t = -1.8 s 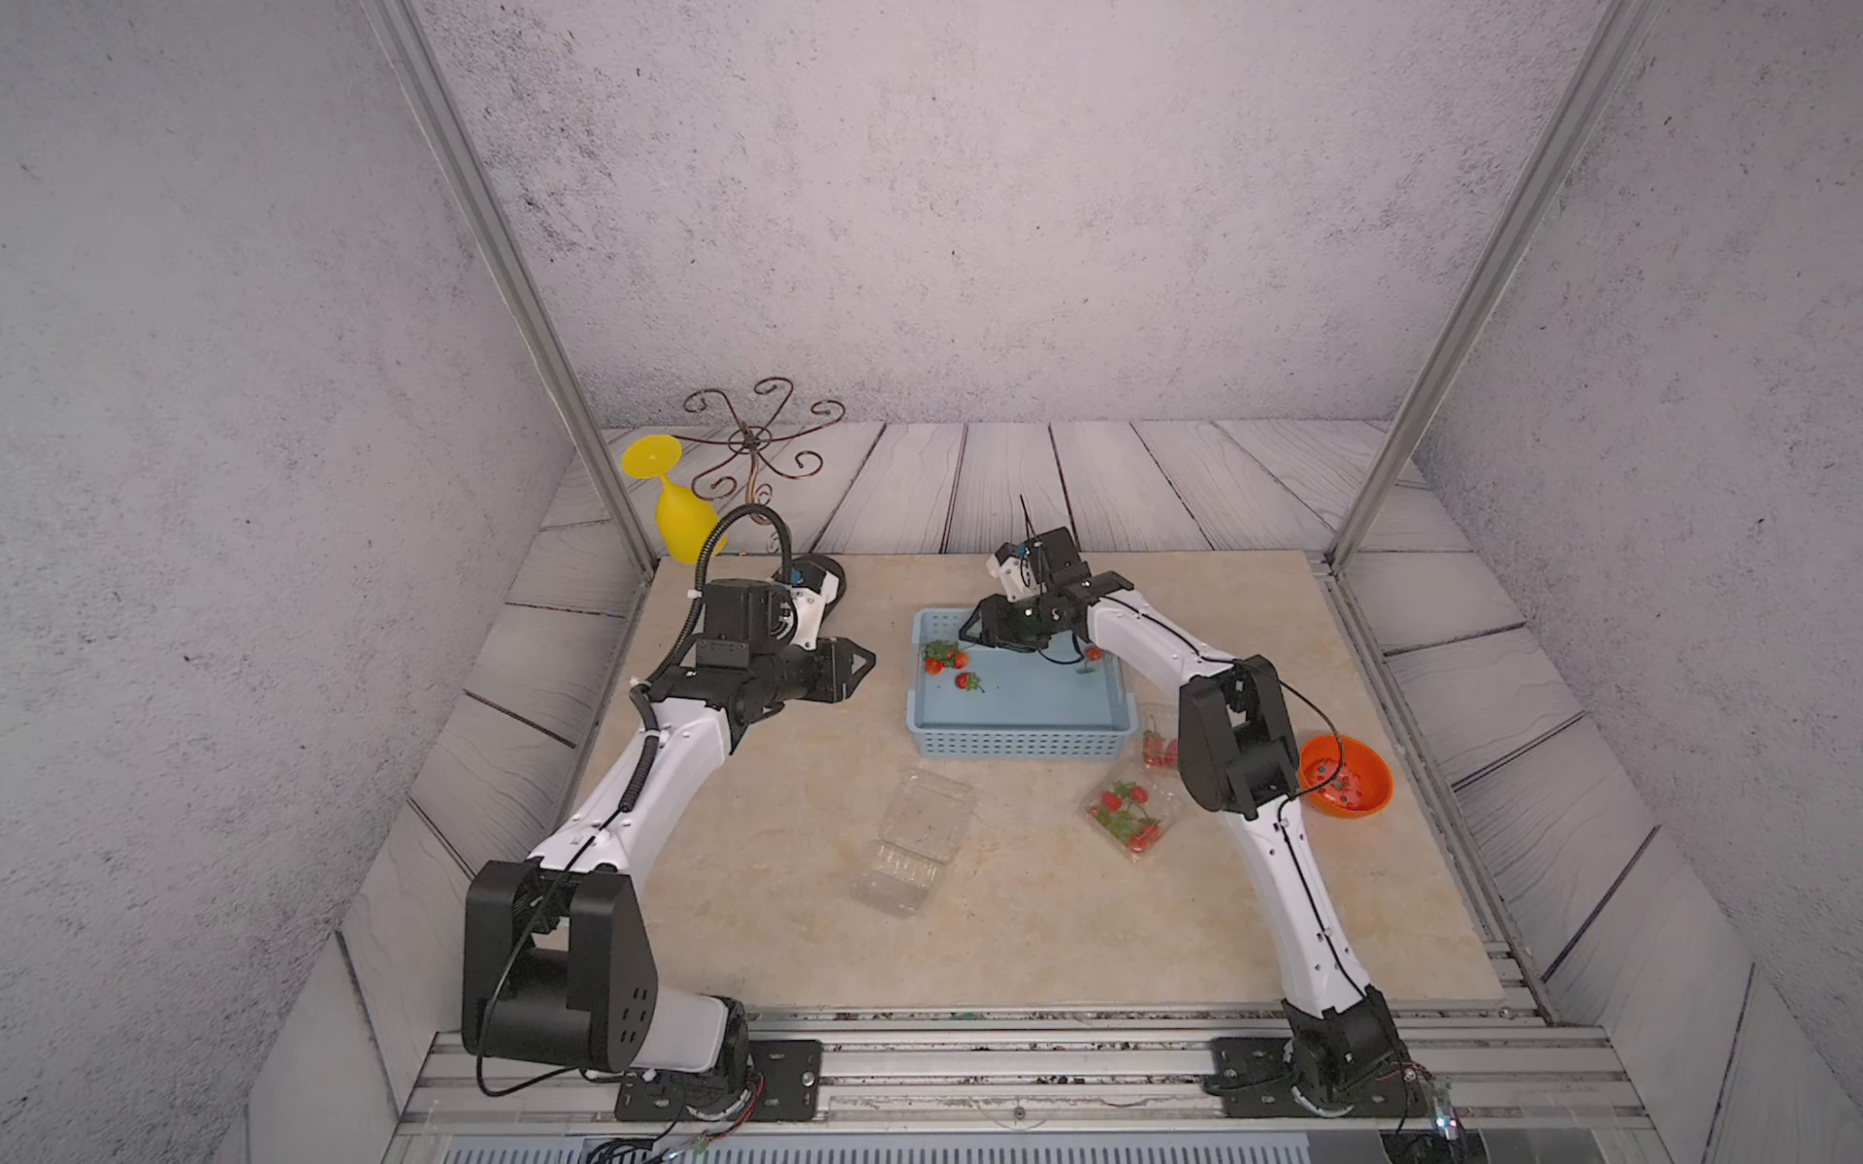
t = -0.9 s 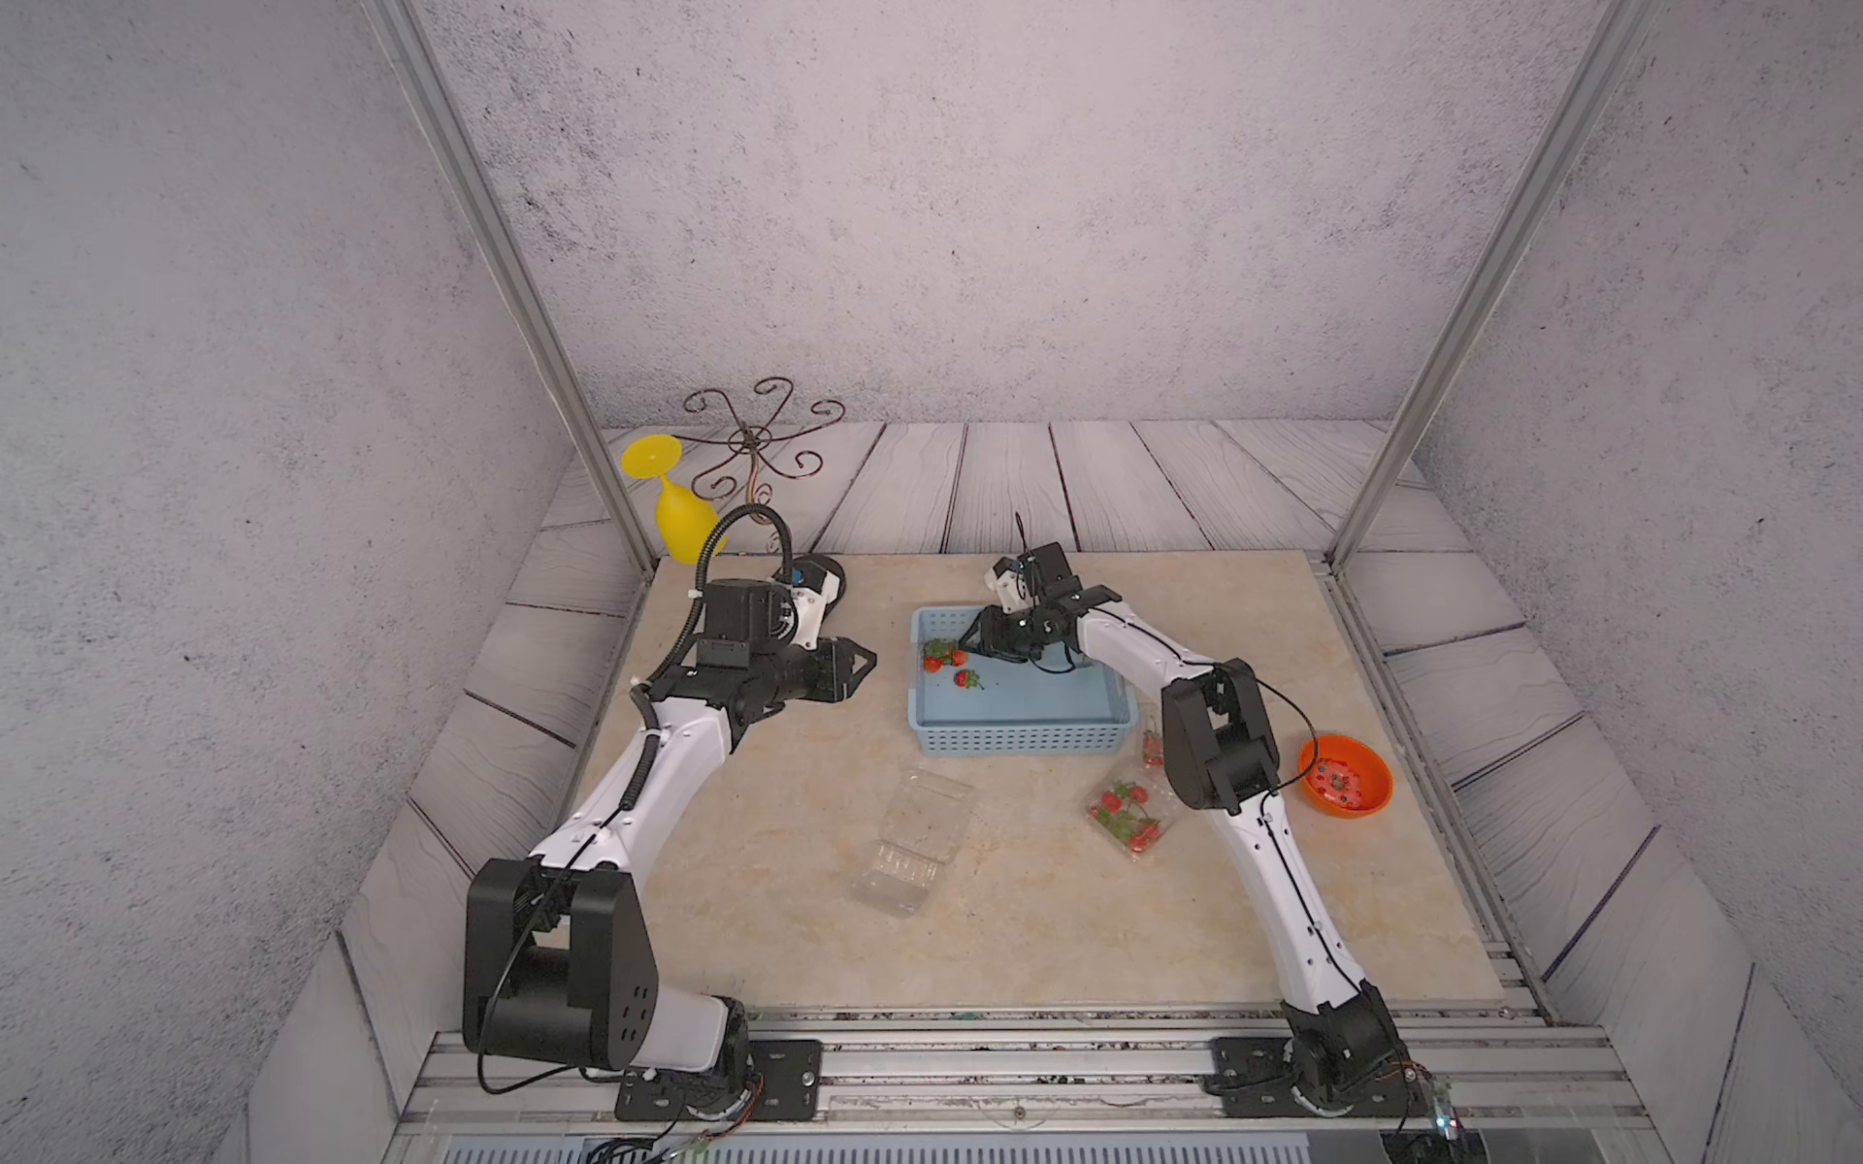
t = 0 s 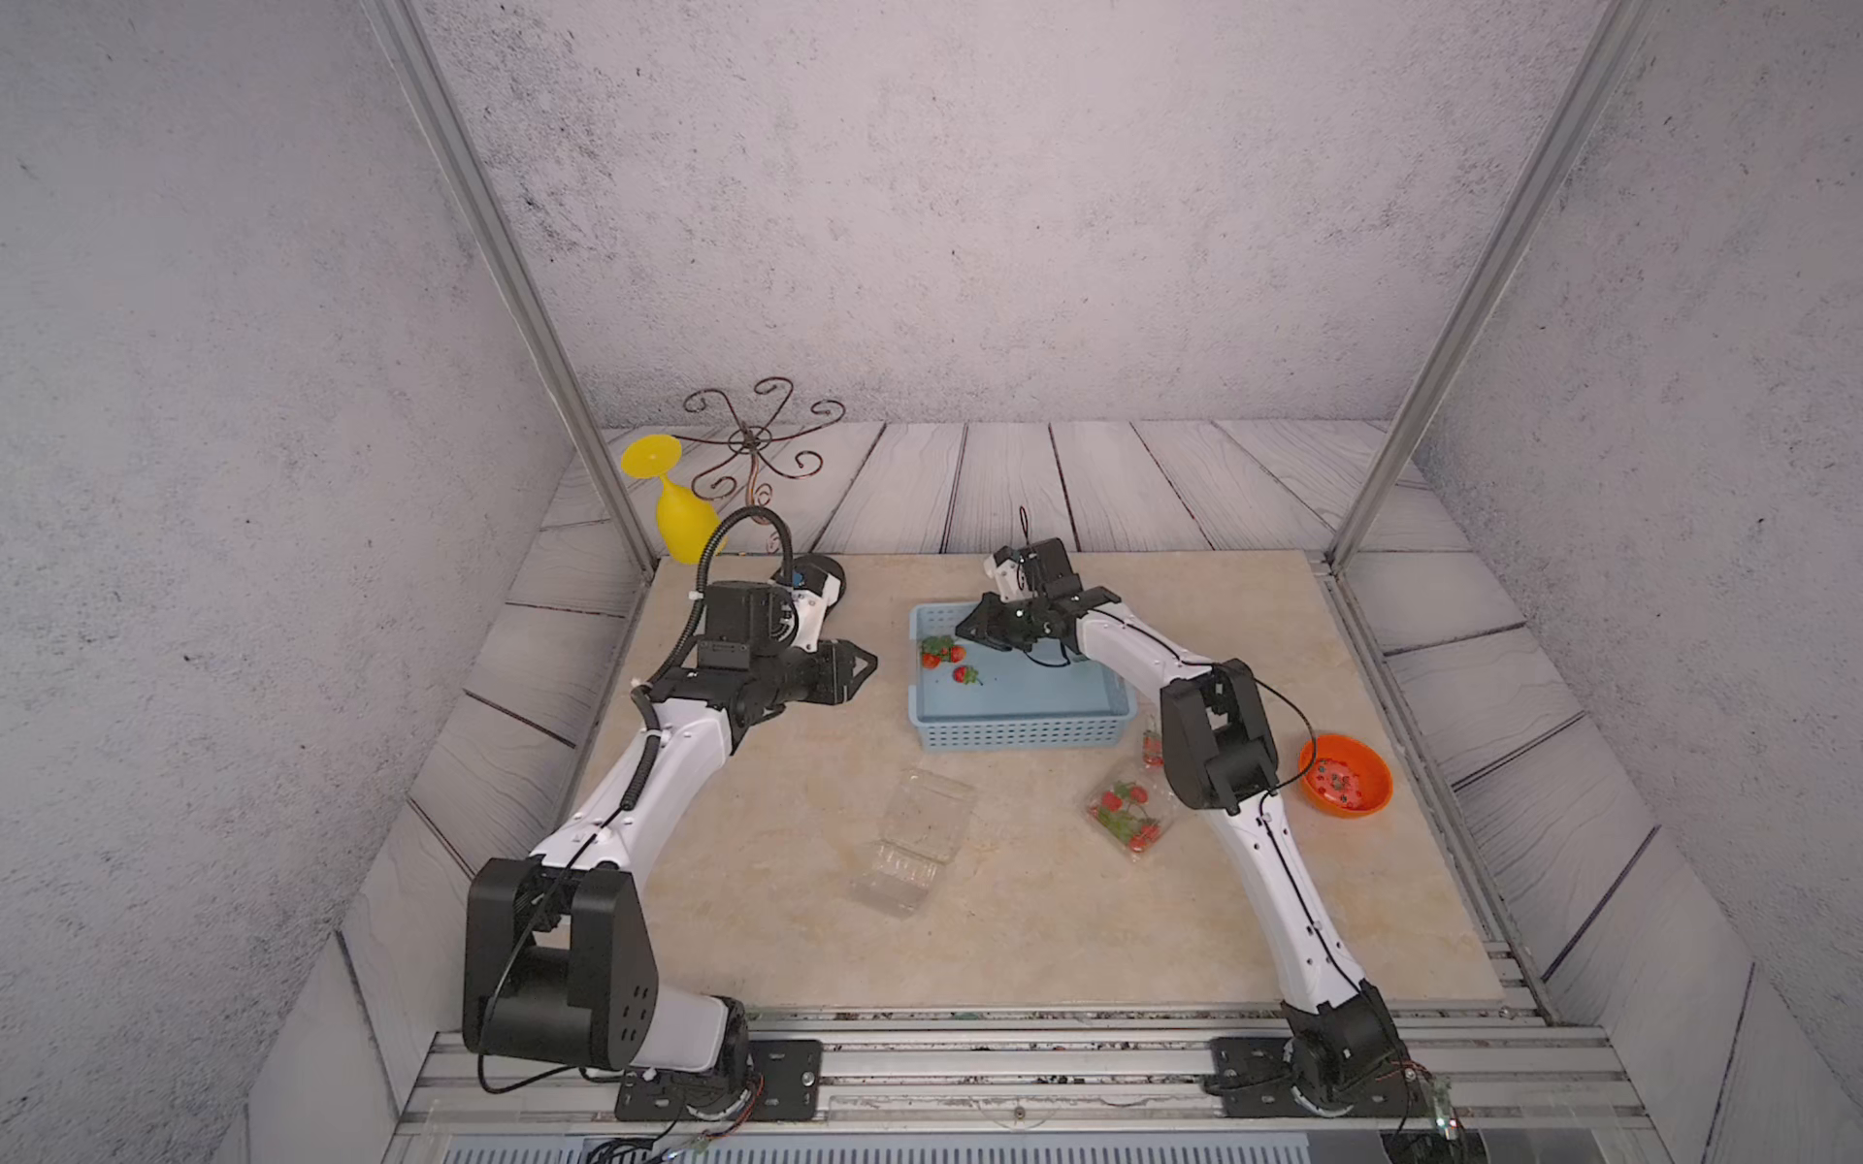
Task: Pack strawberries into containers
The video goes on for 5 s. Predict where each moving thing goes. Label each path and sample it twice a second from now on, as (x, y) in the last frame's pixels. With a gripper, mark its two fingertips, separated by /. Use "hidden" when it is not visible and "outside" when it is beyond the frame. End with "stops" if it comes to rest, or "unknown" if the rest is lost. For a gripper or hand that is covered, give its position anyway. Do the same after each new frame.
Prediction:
red strawberry: (955, 655) (957, 653) (950, 699) (932, 817) (915, 871) stops
red strawberry: (943, 646) (965, 659) (978, 666) stops
robot's right gripper: (956, 630)/(961, 632) (963, 643)/(963, 643) (974, 632)/(975, 632) (931, 788)/(932, 787) (917, 852)/(918, 852) (933, 785)/(954, 773) (1048, 612)/(1079, 611) (1066, 648)/(1094, 644) (1073, 654)/(1092, 651) (1076, 657)/(1077, 657) (1066, 642)/(1067, 642)

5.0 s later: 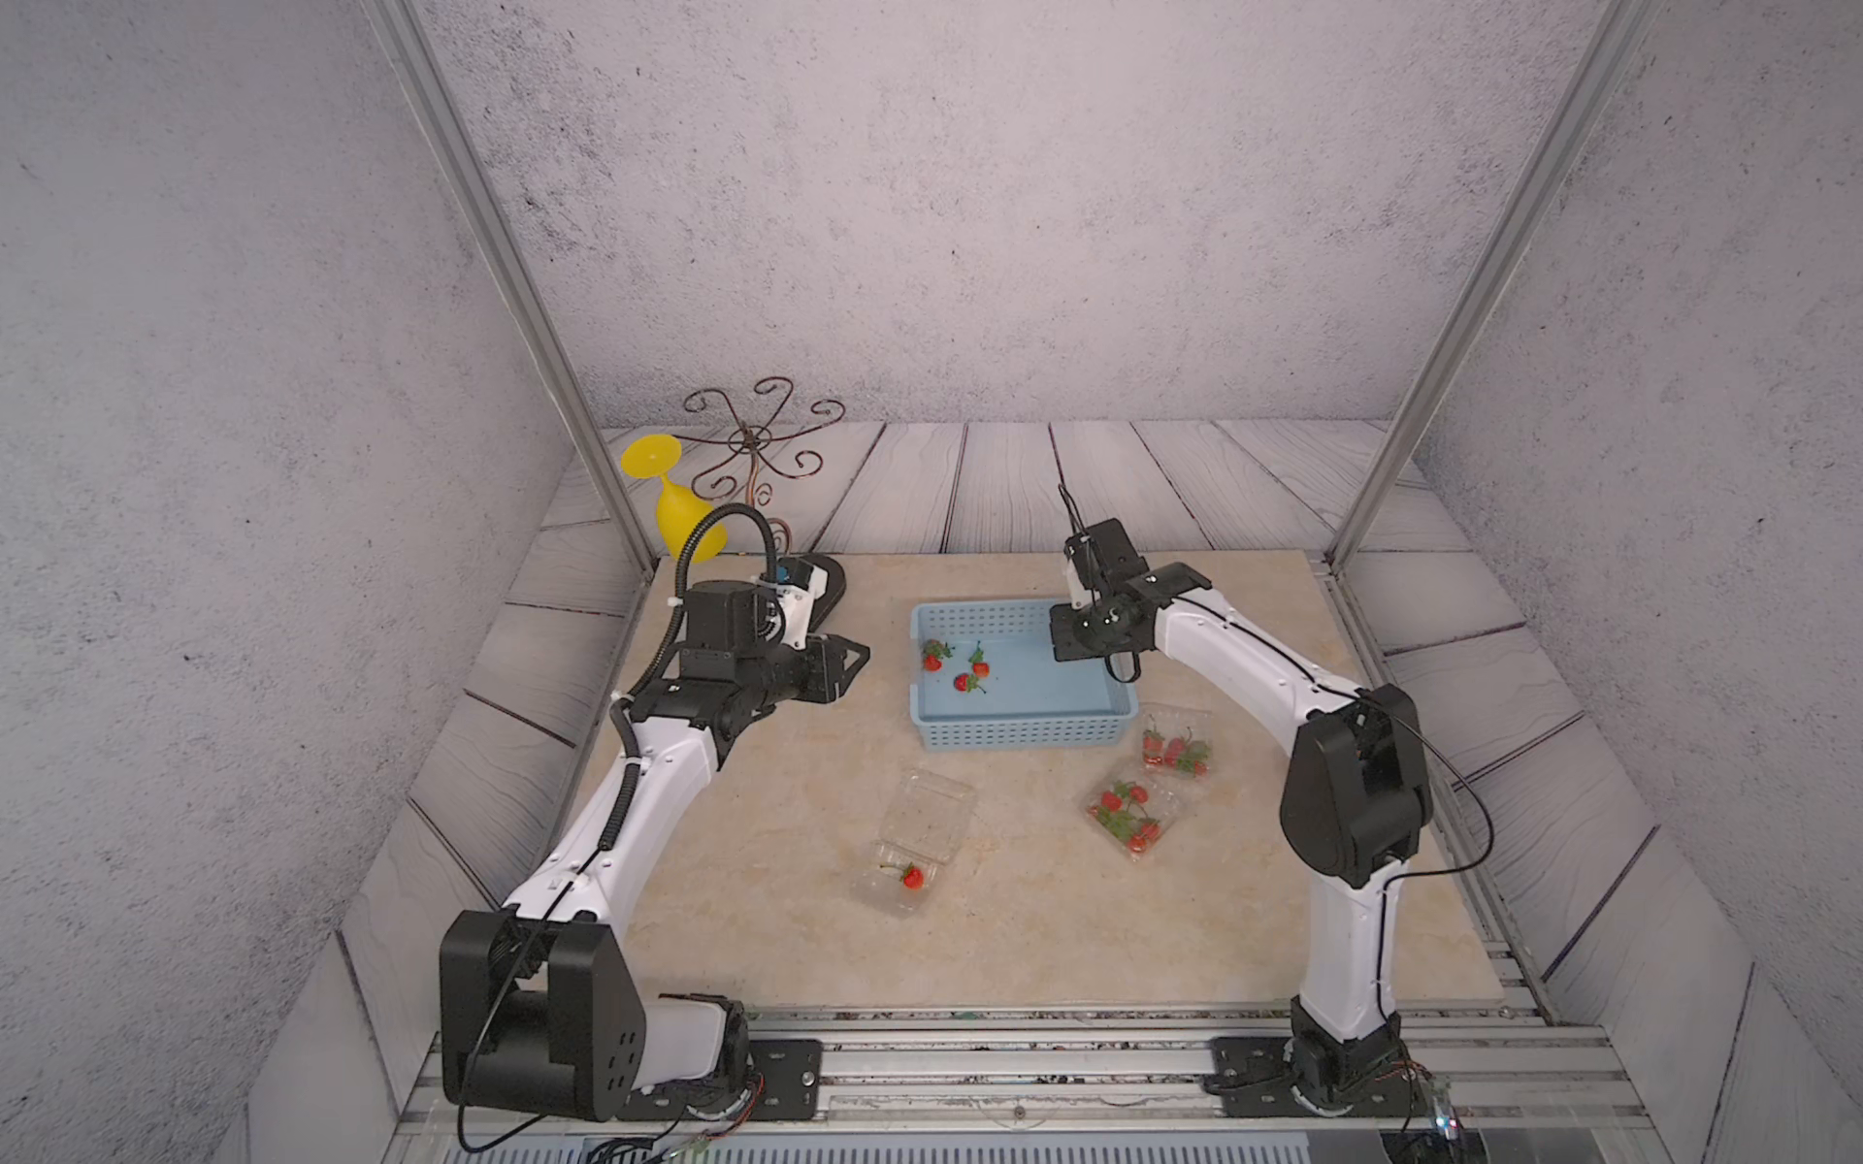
red strawberry: hidden (905, 809) (885, 836) (888, 867) stops
red strawberry: (978, 666) (978, 666) (978, 666) (978, 666) hidden (978, 666) (981, 671) (988, 670) (999, 660) (964, 734) (918, 829)
robot's right gripper: (1066, 642)/(1067, 642) (931, 805)/(932, 804) (893, 852)/(893, 852) (896, 877)/(904, 869) (923, 730)/(943, 718) (970, 658)/(999, 653) (965, 665)/(993, 661) (972, 657)/(984, 655) (988, 653)/(989, 653) (974, 656)/(975, 656) (882, 831)/(882, 831)

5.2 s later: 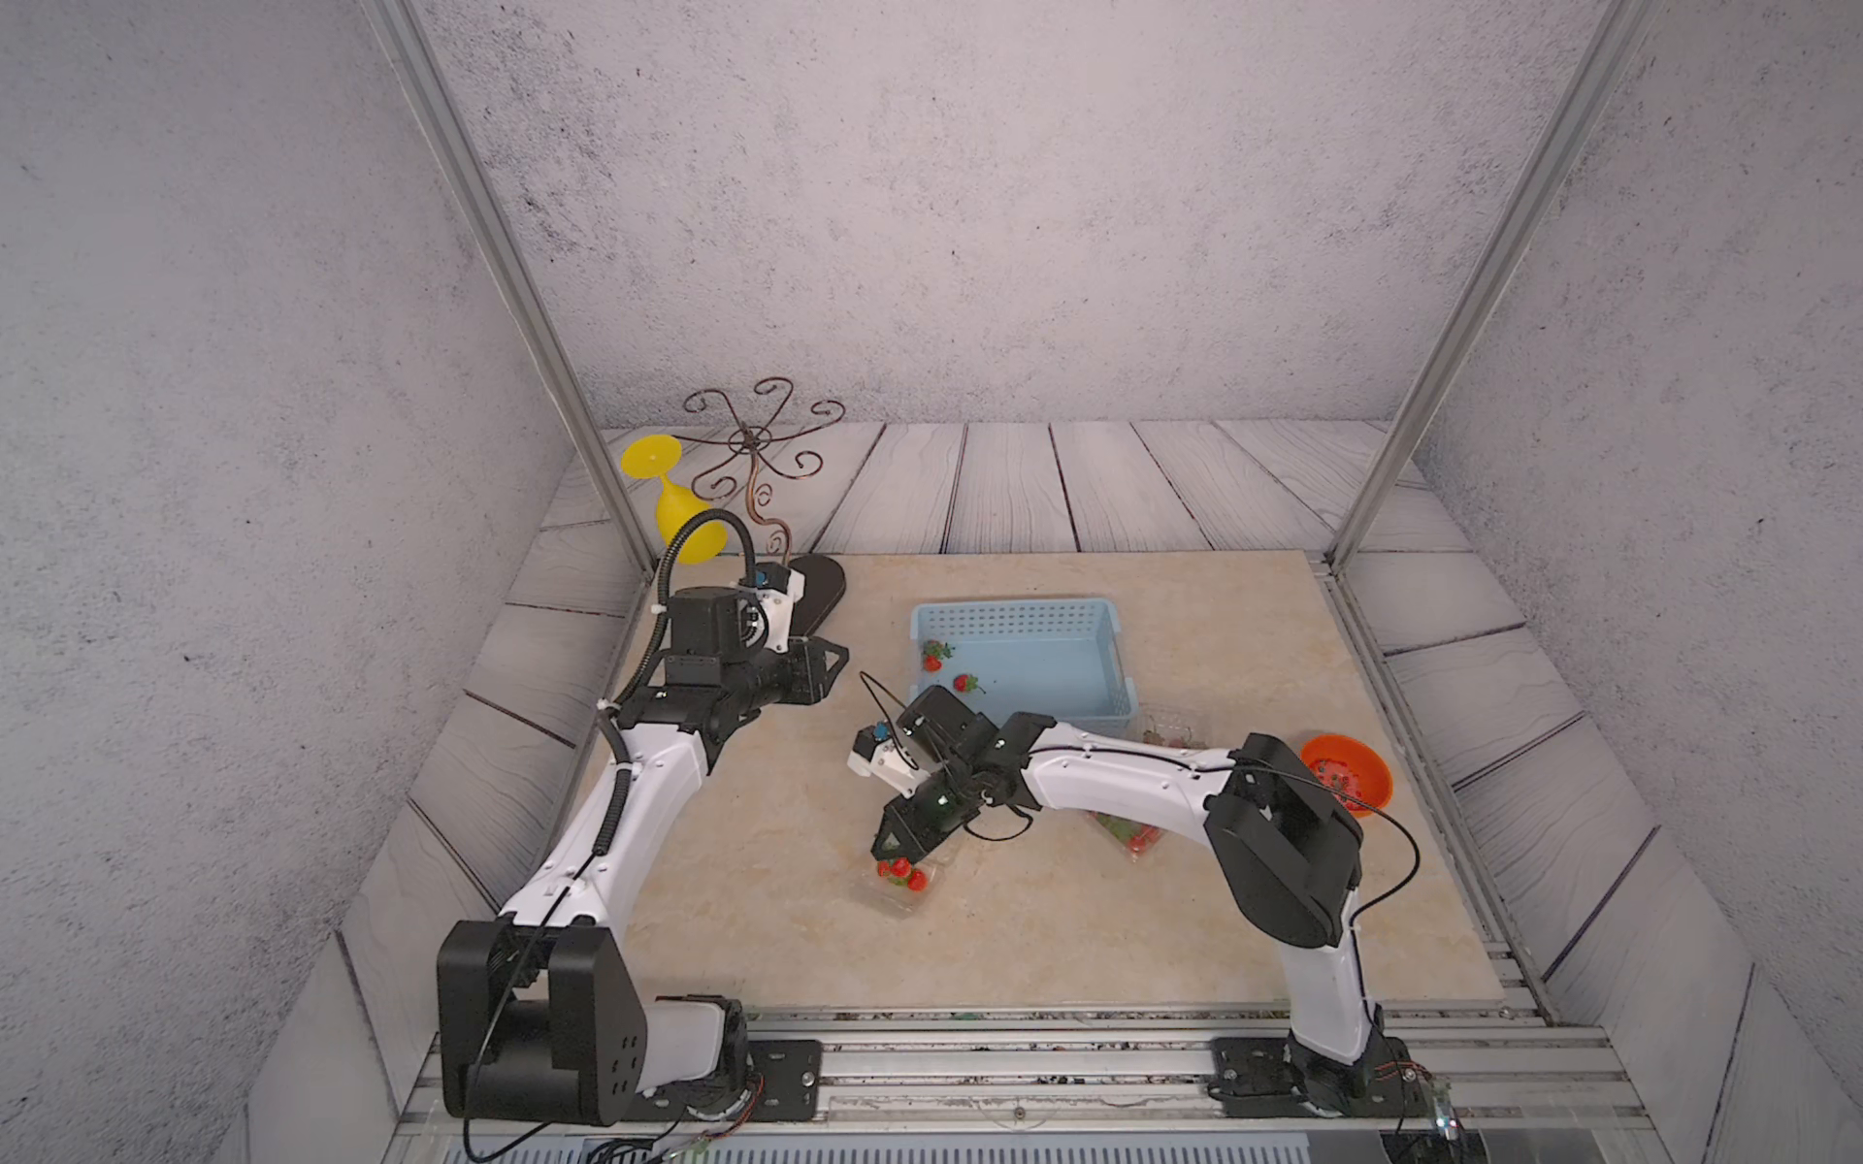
robot's right gripper: (876, 852)/(877, 852) (867, 874)/(879, 865) (889, 821)/(907, 809) (961, 634)/(990, 627) (963, 686)/(993, 675) (967, 689)/(982, 683) (972, 691)/(972, 691) (966, 672)/(987, 672) (959, 640)/(977, 645) (959, 657)/(977, 662) (956, 663)/(969, 666)

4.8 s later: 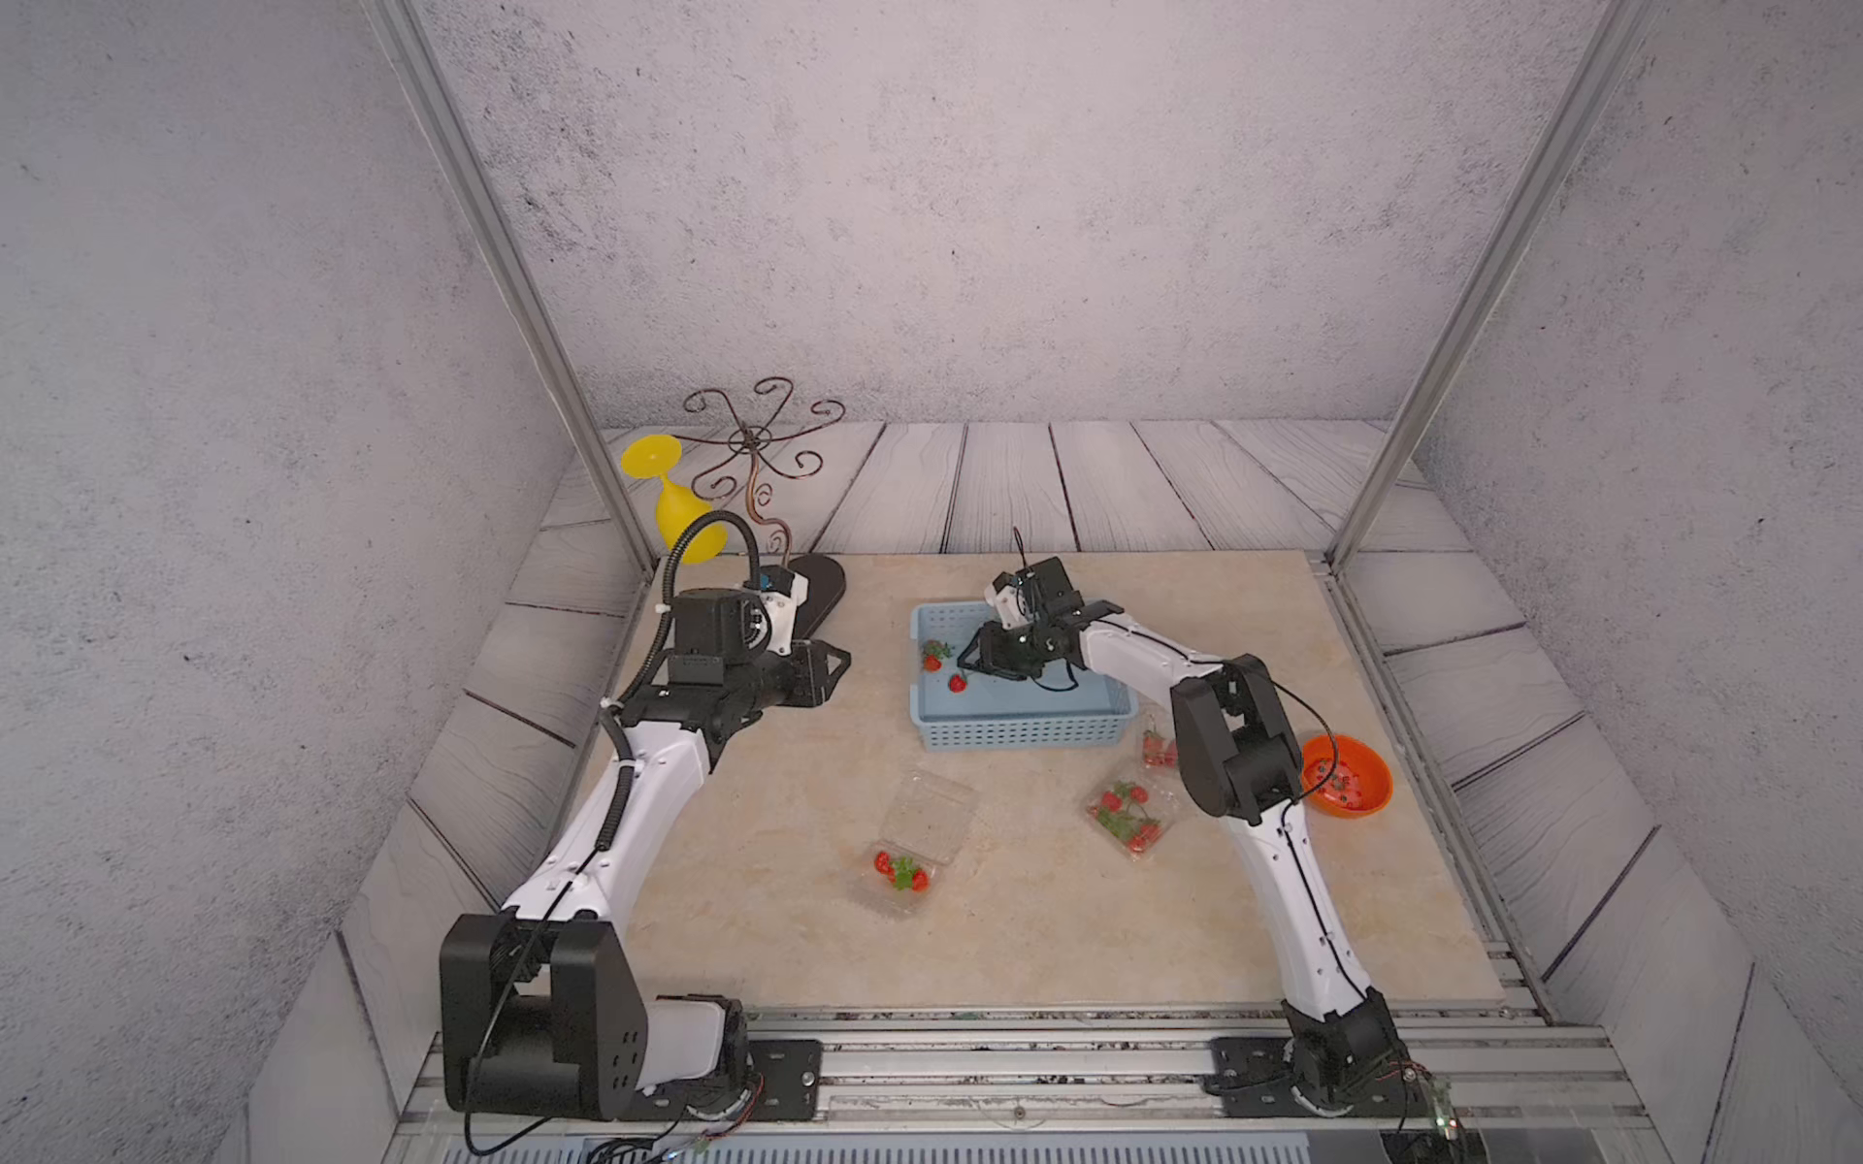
red strawberry: (958, 684) (954, 684) (952, 686) (957, 696) (981, 694) (982, 703) (943, 767) (892, 863) (882, 872) stops
robot's right gripper: (957, 663)/(974, 667) (950, 667)/(961, 669) (948, 669)/(956, 670) (953, 683)/(955, 683) (979, 685)/(980, 685) (985, 657)/(986, 657) (913, 768)/(914, 768) (875, 848)/(875, 848) (870, 865)/(885, 853) (922, 703)/(942, 697) (953, 641)/(979, 638)

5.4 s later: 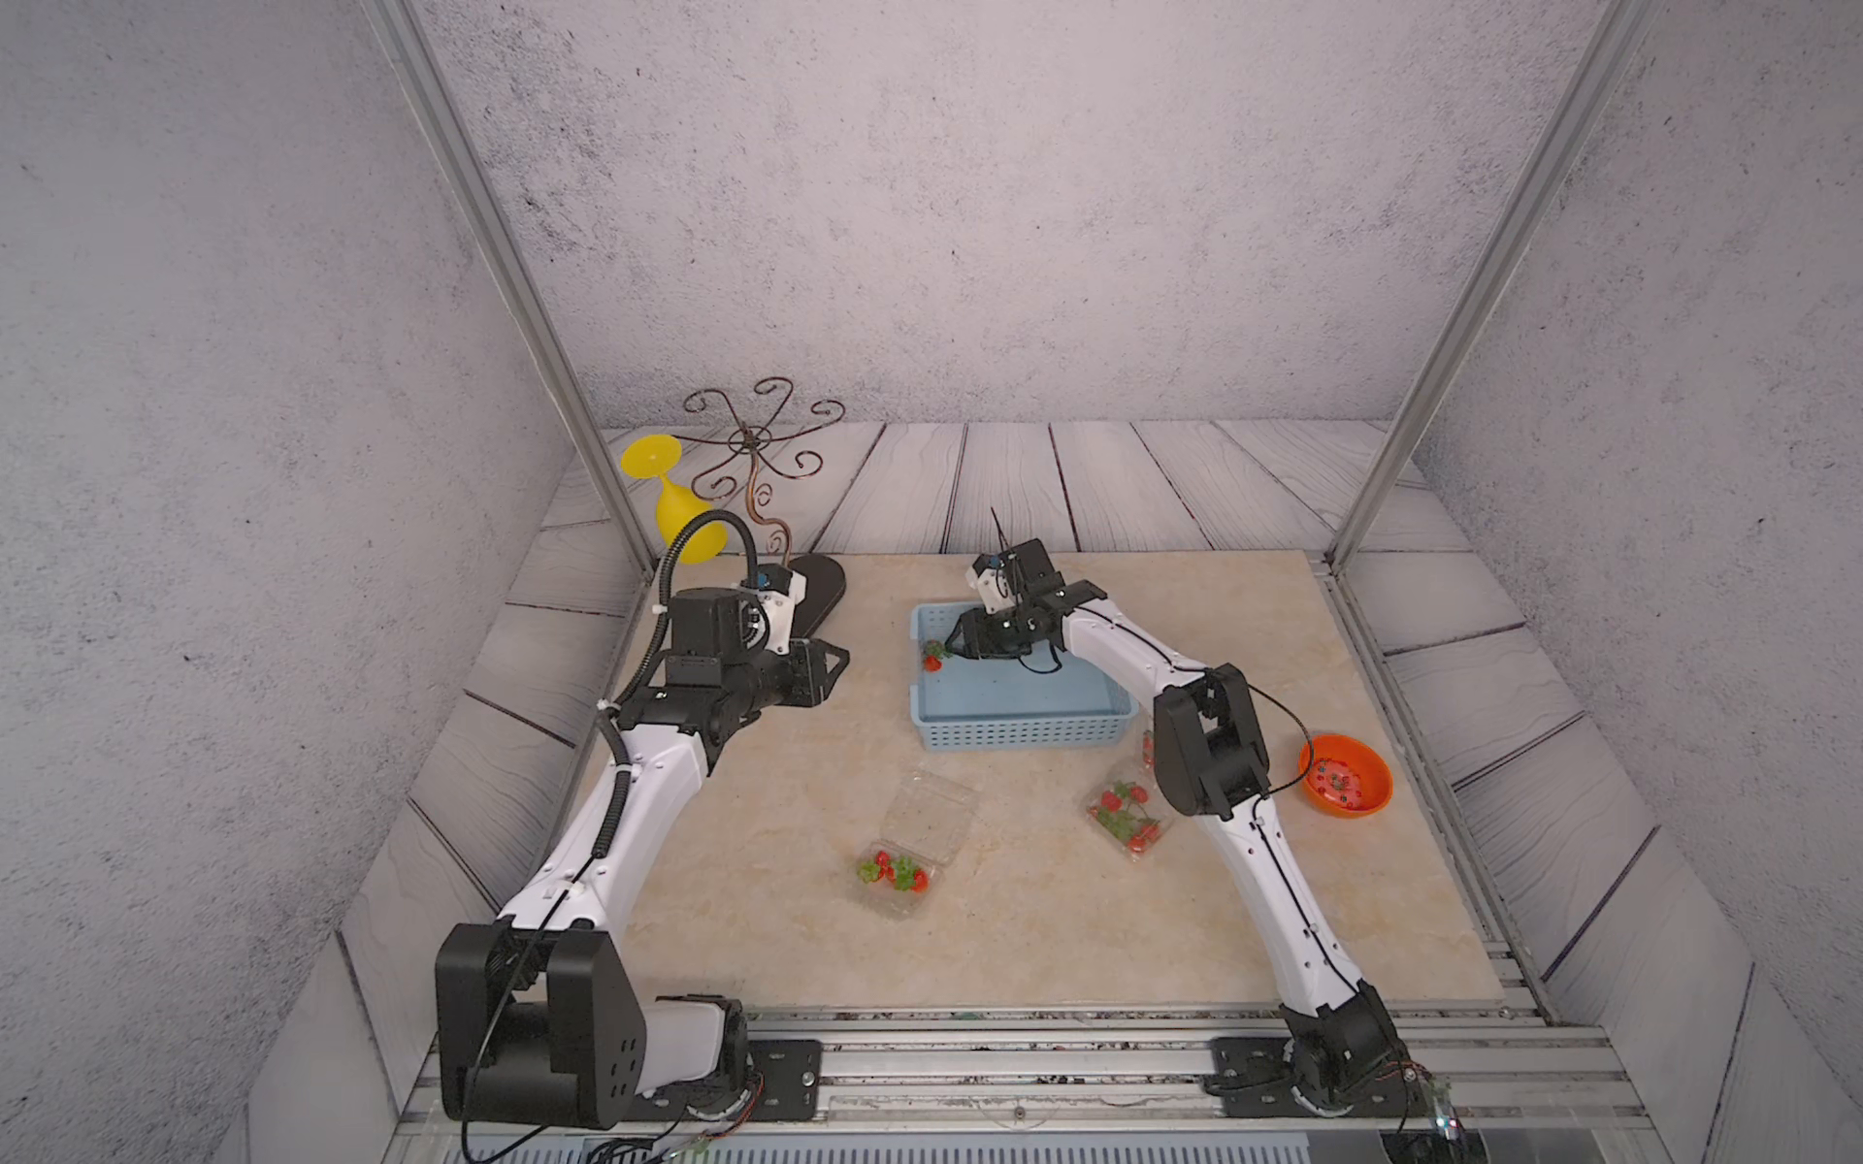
red strawberry: (931, 663) (931, 663) (931, 661) (936, 690) (932, 744) (901, 882) (902, 917) (907, 911) (920, 890) stops
robot's right gripper: (946, 647)/(969, 647) (942, 647)/(953, 648) (945, 650)/(945, 650) (958, 634)/(959, 634) (924, 738)/(925, 738) (899, 857)/(900, 857) (900, 905)/(906, 898) (905, 907)/(922, 886) (926, 773)/(952, 755) (958, 637)/(984, 634) (937, 648)/(958, 649)

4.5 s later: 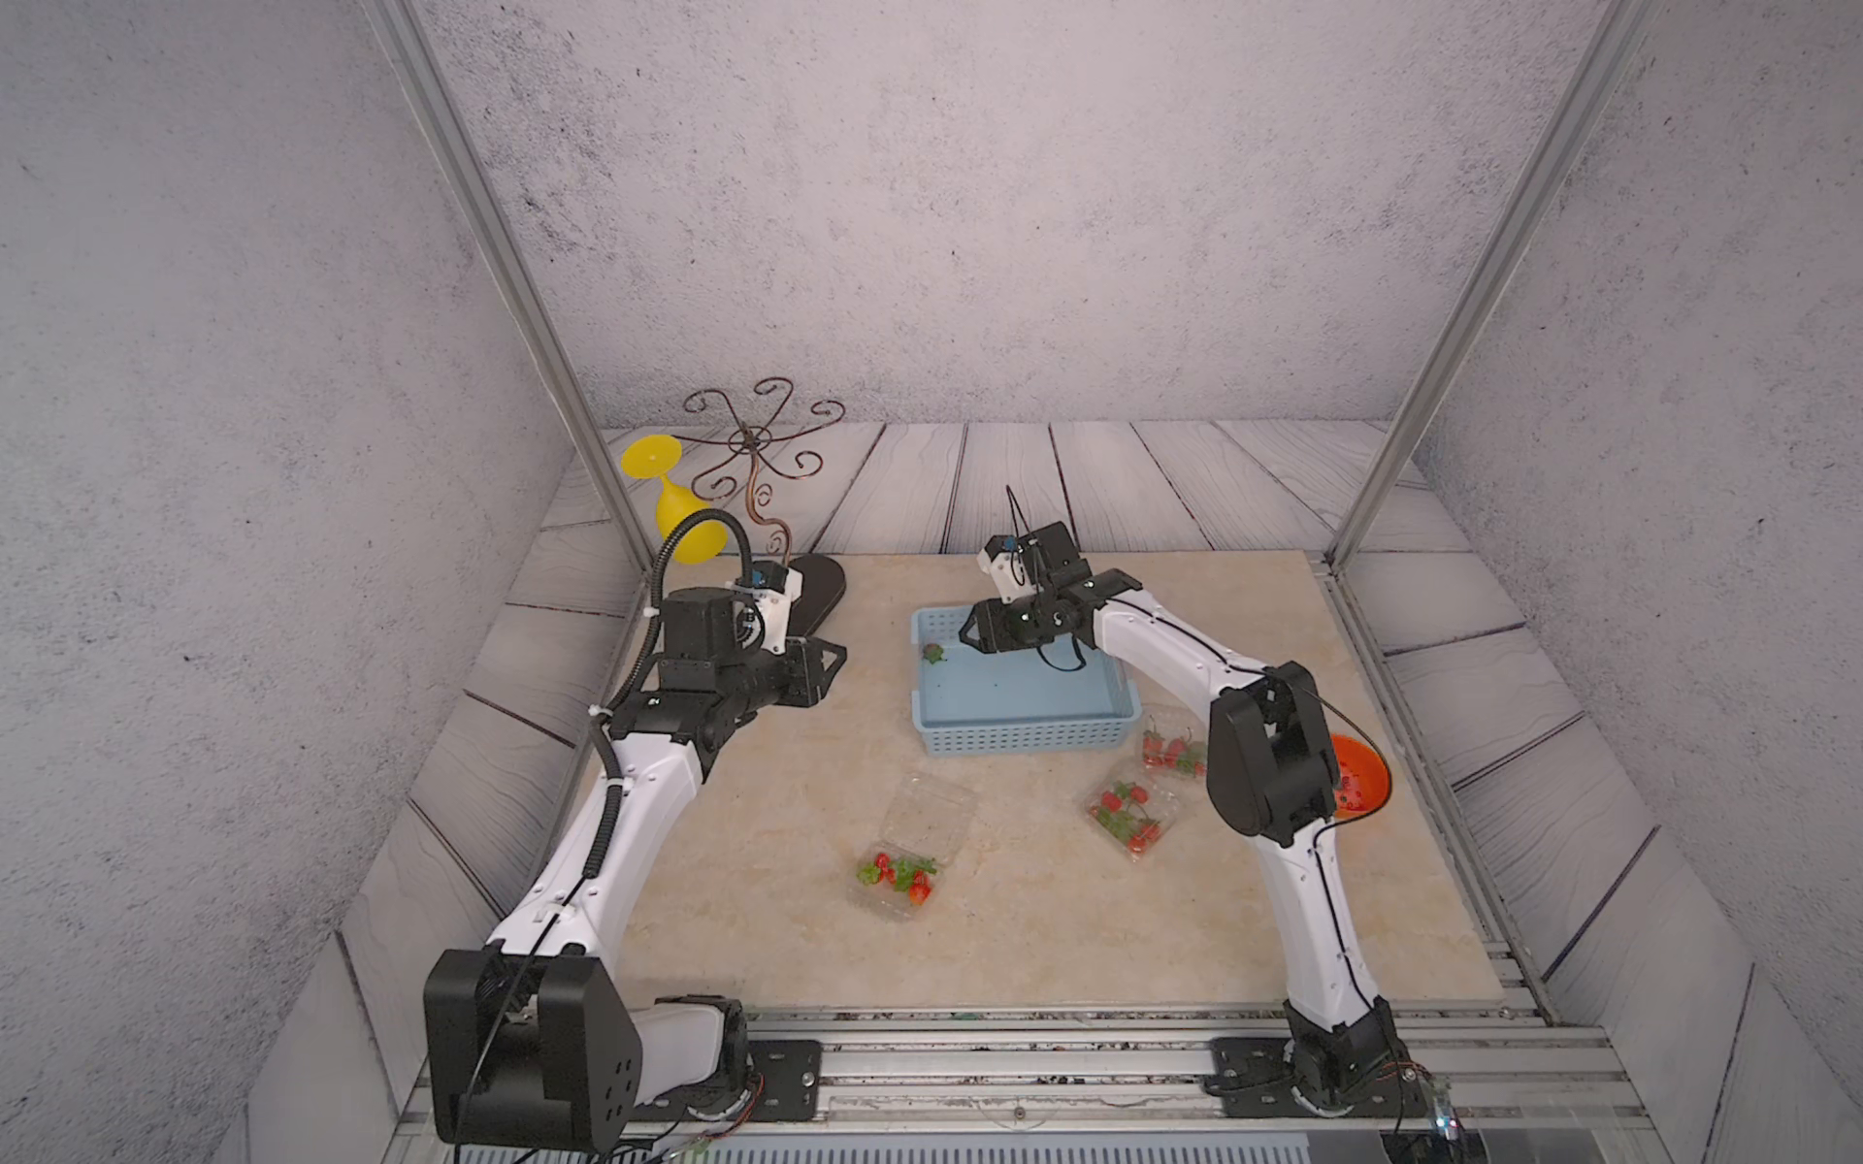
clear plastic clamshell container: (914, 841) (914, 841) (914, 841) (914, 841) (914, 841) (914, 841) (914, 841) (904, 863) (895, 885) stops
red strawberry: (931, 652) (931, 652) (931, 652) (931, 652) (931, 652) (935, 645) (908, 716) (901, 797) (894, 878) (891, 911) (891, 911)
robot's left gripper: (819, 651)/(844, 653) (821, 655)/(846, 656) (822, 656)/(846, 657) (822, 656)/(846, 657) (822, 656)/(846, 657) (822, 656)/(846, 657) (820, 653)/(845, 654) (809, 646)/(835, 647) (810, 699)/(836, 697) (820, 723)/(845, 718) (836, 752)/(859, 746)
robot's right gripper: (958, 637)/(984, 634) (937, 648)/(958, 649) (935, 654)/(952, 655) (932, 659)/(947, 660) (934, 663)/(939, 663) (946, 672)/(947, 672) (922, 727)/(923, 727) (911, 901)/(912, 900) (923, 940)/(938, 921) (960, 901)/(981, 885) (954, 808)/(978, 805)

